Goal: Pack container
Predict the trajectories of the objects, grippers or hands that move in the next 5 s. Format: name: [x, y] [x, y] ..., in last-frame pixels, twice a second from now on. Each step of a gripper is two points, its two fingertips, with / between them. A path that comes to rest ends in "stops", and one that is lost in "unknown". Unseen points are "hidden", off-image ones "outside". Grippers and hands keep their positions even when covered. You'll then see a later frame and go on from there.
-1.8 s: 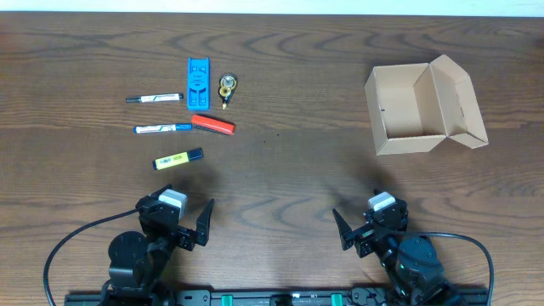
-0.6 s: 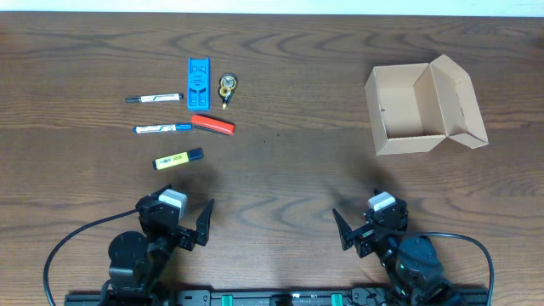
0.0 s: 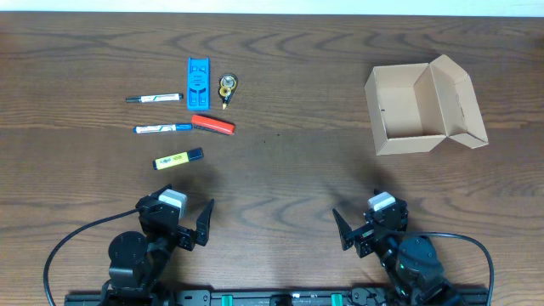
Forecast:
open cardboard box: [424, 105] [424, 105] [424, 105] [424, 105] [424, 105] [413, 103] [360, 79] [323, 74] [312, 90] [299, 97] [296, 103]
robot's right gripper: [335, 211]/[374, 192] [338, 201]/[372, 196] [365, 163]/[399, 172] [408, 117]/[436, 153] [397, 128]/[418, 164] [406, 149]/[406, 150] [387, 113]/[387, 113] [353, 117]/[353, 117] [349, 127]/[349, 127] [338, 129]/[338, 129] [336, 135]/[336, 135]

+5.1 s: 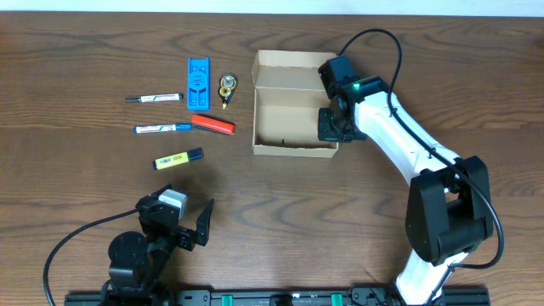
robot's left gripper: [172, 186]/[212, 201] [172, 186]/[212, 201] [172, 186]/[212, 201] [172, 186]/[212, 201] [172, 186]/[212, 201] [172, 186]/[212, 201] [172, 186]/[212, 201] [176, 186]/[214, 200] [166, 172]/[208, 183] [155, 107]/[200, 111] [161, 86]/[203, 90]
robot's right gripper: [336, 135]/[336, 135] [334, 136]/[334, 136] [332, 138]/[332, 138] [330, 141]/[336, 141] [330, 125]/[355, 126] [368, 145]/[399, 142] [368, 204]/[417, 194] [369, 211]/[417, 201] stops

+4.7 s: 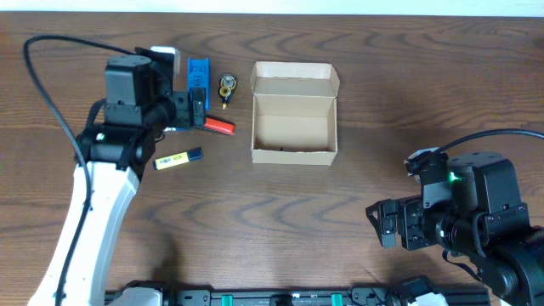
blue whiteboard eraser: [198, 83] [198, 83] [198, 83] [198, 83] [198, 83] [196, 79] [188, 56] [204, 50] [247, 98] [284, 126] [295, 129]
robot's left gripper: [160, 88]/[203, 93] [162, 81]/[203, 85] [174, 70]/[211, 74] [180, 80]/[214, 85] [184, 84]/[211, 88] [188, 84]/[206, 87] [179, 53]/[198, 57] [184, 35]/[207, 47] [237, 93]/[247, 115] [280, 114]/[279, 135] [292, 116]/[290, 136]

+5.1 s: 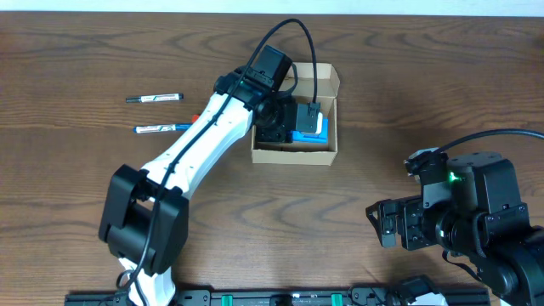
blue whiteboard eraser: [298, 130] [291, 129] [289, 130] [288, 132] [285, 140] stops
robot's left gripper: [293, 117]/[290, 137] [286, 118]/[285, 137] [284, 121]/[283, 139] [284, 120]/[283, 141] [284, 118]/[283, 143] [283, 94]/[288, 124] [191, 69]/[232, 80] [173, 96]/[214, 79] [178, 119]/[206, 89] [196, 131]/[220, 103] [205, 135]/[226, 111]

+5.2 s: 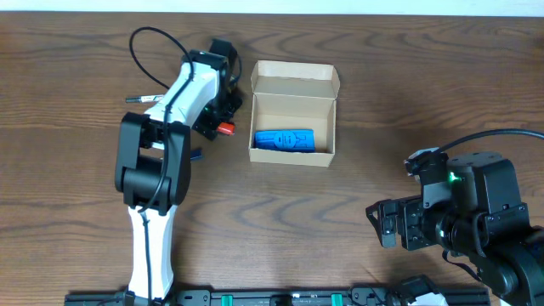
red stapler: [212, 125] [212, 125] [212, 125] [198, 90] hidden hidden hidden hidden hidden hidden [281, 113]
robot's left gripper: [210, 136]/[228, 116] [217, 131]/[225, 122] [216, 132]/[219, 129] [198, 86]/[204, 84] [246, 98]/[251, 103] [282, 110]/[281, 116] [282, 113]/[281, 119] [277, 109]/[276, 114] [279, 104]/[279, 110] [278, 104]/[278, 110] [278, 109]/[278, 114]

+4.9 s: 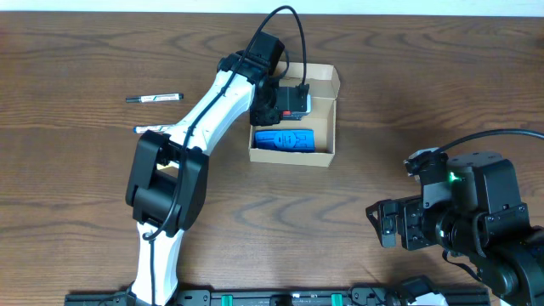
red stapler: [281, 112] [279, 118] [278, 122] stops
robot's left gripper: [278, 110]/[278, 115] [278, 106]/[278, 117] [277, 102]/[278, 121] [260, 70]/[269, 91] [190, 70]/[226, 98] [169, 58]/[211, 71] [178, 67]/[216, 76] [199, 75]/[234, 83] [208, 77]/[242, 84] [212, 84]/[243, 90] [218, 87]/[237, 90]

